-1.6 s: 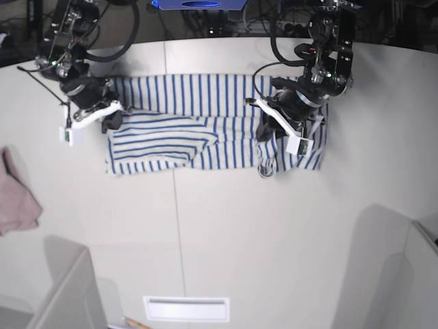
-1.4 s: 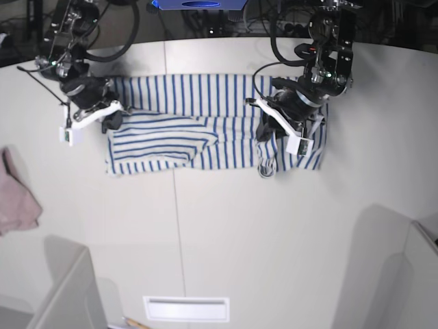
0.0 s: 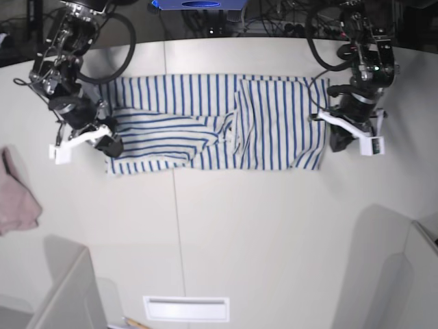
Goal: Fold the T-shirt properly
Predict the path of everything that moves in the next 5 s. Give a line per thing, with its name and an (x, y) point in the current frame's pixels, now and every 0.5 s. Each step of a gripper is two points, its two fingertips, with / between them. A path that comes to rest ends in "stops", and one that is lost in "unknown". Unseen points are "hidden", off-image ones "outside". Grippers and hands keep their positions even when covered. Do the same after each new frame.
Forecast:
blue and white striped T-shirt: (216, 123) (216, 123) (216, 123) (217, 123) (224, 125) (235, 128) (246, 131) (251, 130) (252, 129) stops
robot's left gripper: (330, 147)/(330, 147) (419, 121)/(419, 121) (418, 122)/(418, 122) (395, 129)/(395, 129) (352, 122)/(352, 122) (293, 120)/(293, 120) (296, 117)/(296, 117) (318, 113)/(318, 113) (392, 116)/(392, 116) (412, 115)/(412, 115) (380, 97)/(380, 97)
robot's right gripper: (112, 158)/(106, 153) (91, 149)/(81, 131) (136, 138)/(121, 128) (145, 130)/(138, 125) (133, 136)/(132, 134) (154, 155)/(152, 154) (247, 149)/(244, 149) (262, 142)/(259, 142) (283, 136)/(251, 137) (336, 123)/(305, 134) (269, 121)/(269, 121)

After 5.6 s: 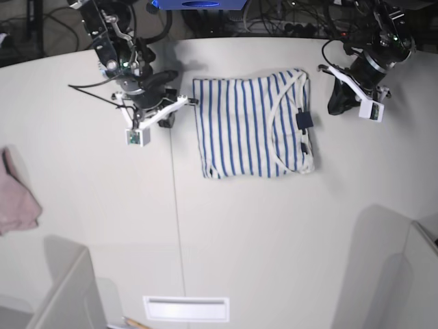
blue and white striped T-shirt: (253, 125) (253, 125) (254, 125) (257, 124) (256, 122) (254, 120) (230, 124) (210, 132) (209, 134) (209, 136) (208, 137)
robot's left gripper: (329, 109)/(328, 109) (339, 136)/(307, 129) (306, 132)/(278, 126) (292, 127)/(287, 127) (291, 131)/(287, 128) (274, 148)/(270, 143) (225, 159)/(224, 153) (202, 162)/(201, 156) (203, 165)/(202, 160) (206, 183)/(203, 161) (194, 233)/(184, 192)
robot's right gripper: (167, 129)/(167, 129) (167, 123)/(167, 123) (167, 123)/(167, 123) (167, 123)/(166, 123) (131, 127)/(131, 127) (93, 123)/(93, 123) (66, 110)/(66, 110) (54, 90)/(54, 90) (56, 90)/(56, 90) (63, 93)/(63, 93) (64, 95)/(64, 95)

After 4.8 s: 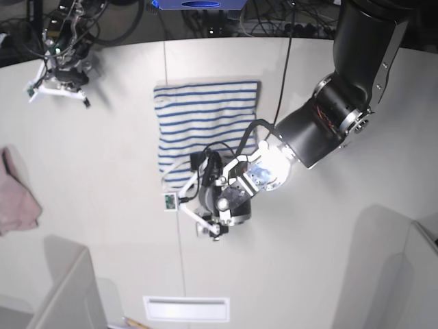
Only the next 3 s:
robot's left gripper: (202, 209)/(198, 170) (228, 230)/(213, 200) (308, 159)/(308, 159) (330, 80)/(330, 79) outside outside outside
robot's right gripper: (65, 93)/(65, 93) (67, 110)/(67, 110) (73, 110)/(73, 110) (70, 74)/(70, 74) outside outside outside

